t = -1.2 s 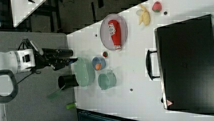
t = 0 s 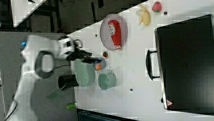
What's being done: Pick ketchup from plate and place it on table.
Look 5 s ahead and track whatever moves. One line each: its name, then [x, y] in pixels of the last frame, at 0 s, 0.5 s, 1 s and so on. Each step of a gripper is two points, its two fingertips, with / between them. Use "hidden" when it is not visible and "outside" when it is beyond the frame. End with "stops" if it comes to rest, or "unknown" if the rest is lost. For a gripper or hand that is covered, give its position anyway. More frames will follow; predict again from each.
red ketchup bottle: [115, 34] [115, 34] [115, 34] [115, 34] [115, 34] [115, 34] [113, 37] [96, 39] [93, 47] [110, 62] [118, 68]
black robot gripper: [101, 61]/[92, 54] [109, 55]/[99, 51] [115, 45]/[106, 44] [119, 38]/[110, 37] [121, 36]/[112, 35] [122, 34]/[113, 34] [120, 37]/[112, 37] [103, 40]/[94, 39] [101, 48]/[90, 47] [117, 64]/[108, 62] [119, 68]/[110, 64]

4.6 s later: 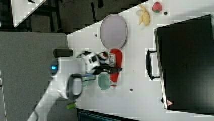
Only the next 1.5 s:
red ketchup bottle: [115, 67] [120, 69] [125, 72] [130, 75]
black robot gripper: [122, 69]/[113, 67] [118, 67]/[108, 64] [114, 66]/[104, 61] [109, 65]/[100, 58]

